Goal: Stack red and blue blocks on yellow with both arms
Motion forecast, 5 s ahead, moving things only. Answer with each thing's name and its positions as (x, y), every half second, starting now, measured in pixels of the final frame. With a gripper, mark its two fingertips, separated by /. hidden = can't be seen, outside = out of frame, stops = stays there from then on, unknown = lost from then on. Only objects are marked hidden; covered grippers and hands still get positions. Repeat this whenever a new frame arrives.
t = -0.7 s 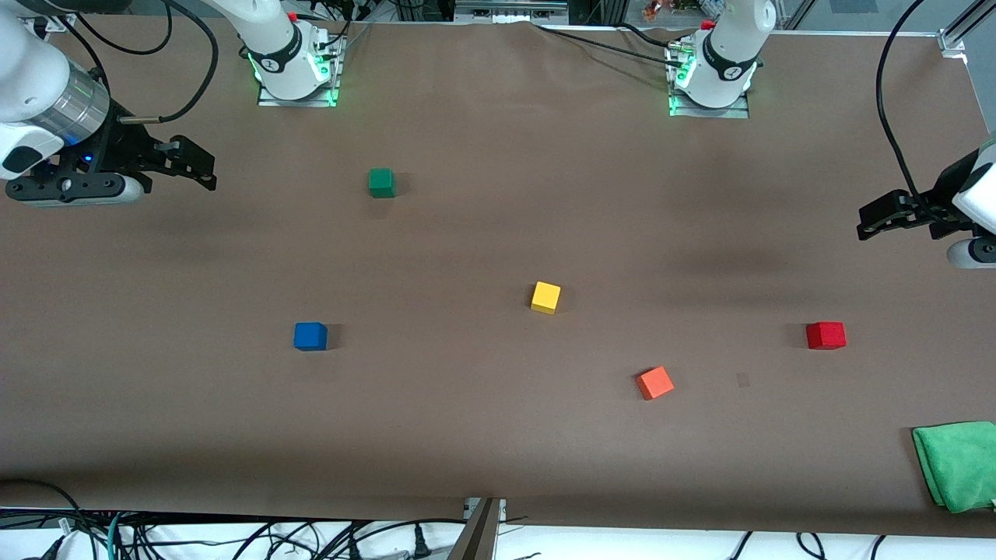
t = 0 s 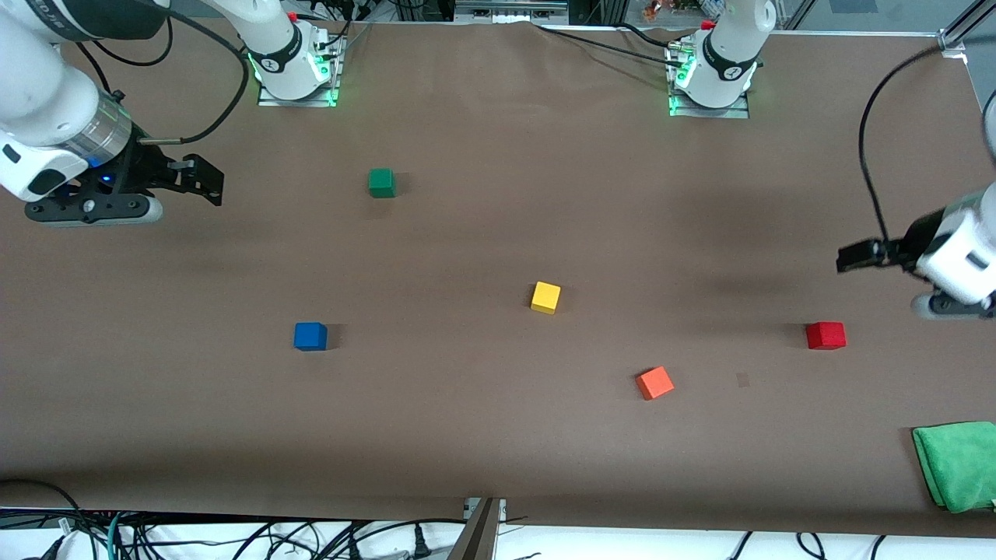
red block: (826, 334) (826, 334) (826, 334) (809, 333) (760, 329) (710, 325) (613, 295) (556, 286) (546, 291) hidden hidden
blue block: (310, 336) (310, 336) (310, 336) (310, 336) (310, 336) (310, 336) (310, 336) (307, 338) (300, 334) (319, 322) (354, 309)
robot's left gripper: (841, 266)/(902, 264) (835, 328)/(884, 327) (812, 344)/(855, 345) (819, 340)/(861, 343) (820, 339)/(844, 341) (750, 337)/(775, 344) (577, 283)/(603, 292) (533, 276)/(557, 285) (533, 284)/(556, 293) (534, 286)/(557, 295) (530, 288)/(573, 303)
robot's right gripper: (155, 204)/(216, 201) (174, 203)/(234, 197) (198, 222)/(255, 217) (221, 264)/(275, 260) (266, 312)/(312, 307) (278, 335)/(321, 329) (285, 338)/(318, 334) (291, 342)/(315, 339) (288, 342)/(313, 338) (295, 325)/(325, 324) (338, 312)/(367, 314)

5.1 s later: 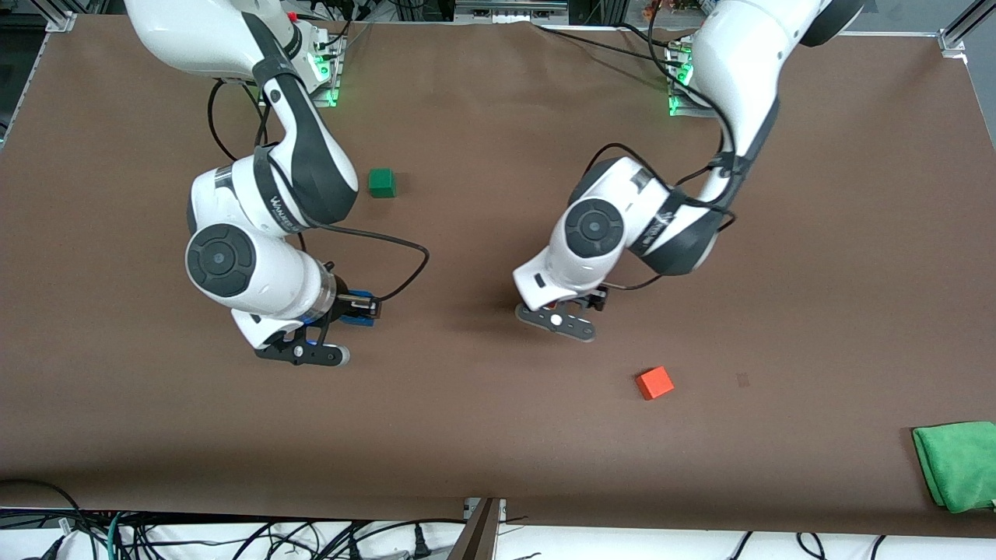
blue block: (358, 308) (425, 296) (492, 283) (538, 279) (543, 285) stops
robot's left gripper: (535, 289)/(579, 304) (650, 328)/(705, 332) (799, 297)/(862, 297) (850, 234)/(918, 228) (845, 218)/(909, 210) stops
robot's right gripper: (341, 310)/(370, 313) (432, 279)/(456, 292) (510, 261)/(532, 276) (532, 273)/(553, 286) (533, 279)/(555, 292) (534, 278)/(556, 291) (535, 279)/(557, 292) (534, 277)/(563, 294) (527, 275)/(563, 297) (454, 270)/(498, 295) (294, 257)/(345, 272)

